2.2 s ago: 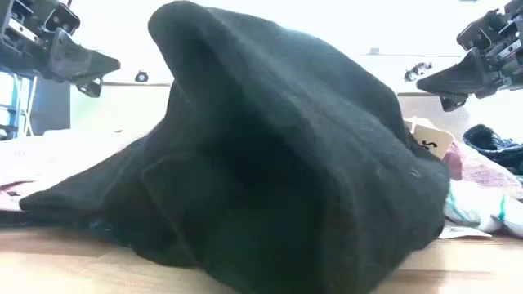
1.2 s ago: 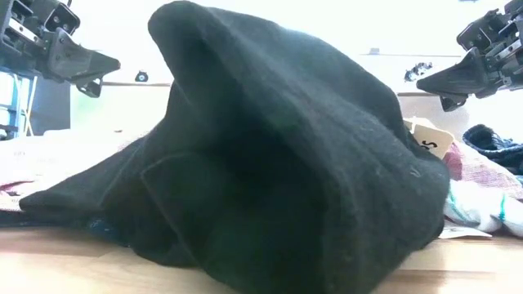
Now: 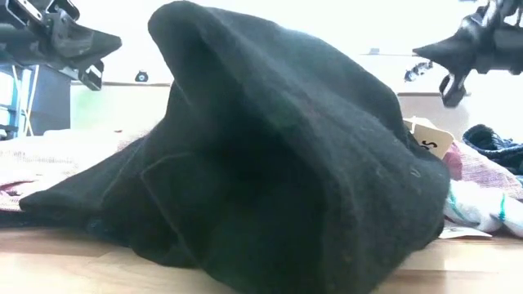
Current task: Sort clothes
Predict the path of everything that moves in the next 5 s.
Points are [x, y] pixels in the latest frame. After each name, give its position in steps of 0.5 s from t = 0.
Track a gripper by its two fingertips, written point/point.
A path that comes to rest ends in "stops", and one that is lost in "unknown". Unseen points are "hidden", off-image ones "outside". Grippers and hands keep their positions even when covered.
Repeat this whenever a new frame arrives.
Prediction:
robot's right gripper: [412, 47]/[412, 47] [417, 88]/[417, 88] [435, 178]/[450, 177] [421, 196]/[425, 196] [399, 145]/[399, 145] [368, 46]/[368, 46] [379, 28]/[379, 28] [387, 62]/[392, 62] [374, 55]/[383, 58] outside/[405, 8] [476, 13]/[483, 28]

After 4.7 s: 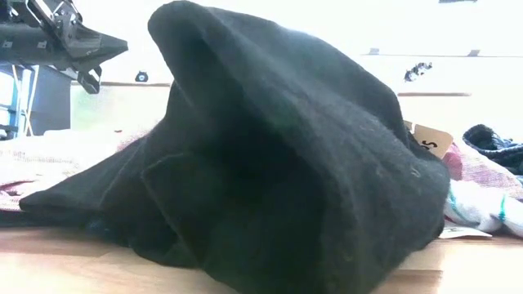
navy plaid garment: [500, 155] [500, 155] [500, 155] [501, 162] [478, 131] [438, 76] [398, 20] [398, 8] hidden hidden hidden
robot's right gripper: outside/[447, 4] outside outside outside outside [489, 101]/[490, 101] outside outside [379, 89]/[381, 88] [385, 137]/[391, 135] [380, 115]/[394, 114]

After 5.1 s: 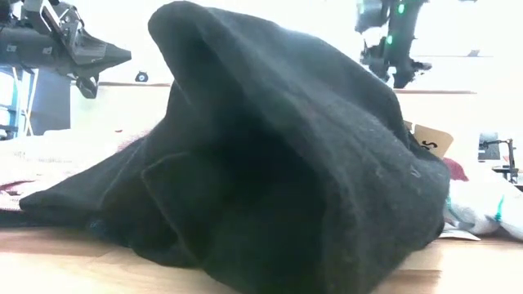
white socks with teal stripes: [483, 211] [483, 211] [483, 211] [484, 211] [487, 210] [491, 209] [492, 209] [492, 209] [490, 210] [498, 150] [483, 192]
teal garment: hidden hidden hidden hidden hidden hidden hidden hidden hidden [515, 41] [509, 154]
robot's left gripper: [133, 56]/[133, 56] [133, 56]/[133, 56] [133, 56]/[133, 56] [133, 55]/[133, 55] [133, 56]/[133, 56] [133, 57]/[133, 57] [132, 65]/[132, 64] stops
robot's right gripper: [375, 100]/[389, 100] outside/[328, 7] outside outside/[423, 5] outside outside outside outside outside outside outside

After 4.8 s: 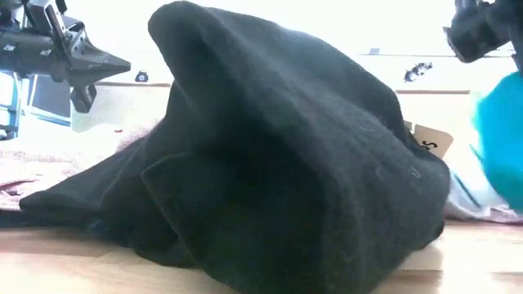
white socks with teal stripes: [482, 188] [485, 198] stops
teal garment: [507, 143] [513, 170] [504, 146] [496, 121] [463, 87] [366, 38] [389, 91] hidden hidden hidden hidden
robot's left gripper: [132, 68]/[132, 68] [132, 69]/[132, 69] [132, 71]/[132, 71] [132, 72]/[132, 72] [131, 72]/[131, 72] [131, 74]/[131, 74] [131, 76]/[131, 75] stops
robot's right gripper: outside outside outside outside outside outside/[371, 0] [391, 83]/[398, 82] [367, 47]/[375, 54] outside/[510, 41] outside outside

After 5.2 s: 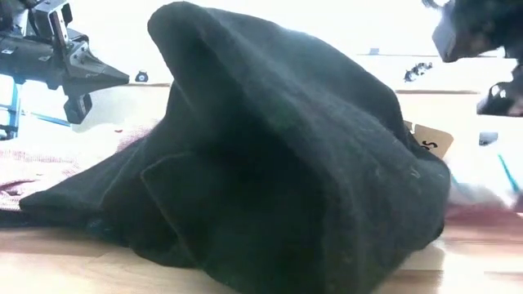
white socks with teal stripes: [485, 175] [447, 18] [372, 44] [372, 68] hidden hidden hidden hidden hidden hidden hidden
garment with cardboard label: [425, 145] [425, 145] [425, 145] [425, 145] [425, 145] [425, 145] [425, 145] [424, 145] [420, 141] [417, 137] hidden
robot's right gripper: outside outside [380, 45]/[380, 45] [388, 99]/[393, 100] [357, 46]/[363, 53] outside outside/[345, 4] [368, 98]/[373, 117] [385, 147]/[387, 155] [345, 45]/[345, 46] [350, 3]/[350, 3]

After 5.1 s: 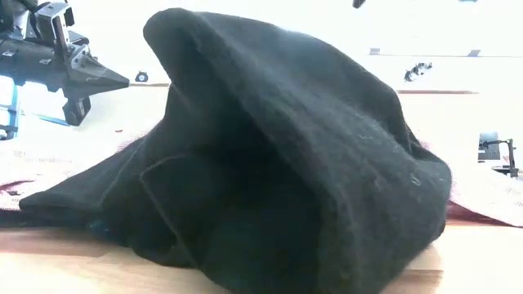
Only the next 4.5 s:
pink checked shirt: [253, 170] [253, 170] [253, 170] [253, 170] [253, 170] [253, 170] [253, 170] [255, 169] [261, 132] [316, 39]
black garment: [266, 166] [266, 166] [266, 166] [266, 166] [266, 166] [266, 166] [266, 166] [264, 166] [264, 167] [289, 183]
robot's right gripper: [358, 7]/[358, 7] [381, 62]/[381, 62] [389, 149]/[393, 148] [378, 121]/[389, 121] [335, 43]/[343, 50] [280, 65]/[287, 73] [244, 110]/[259, 124] [247, 184]/[257, 187] [259, 31]/[260, 32] outside

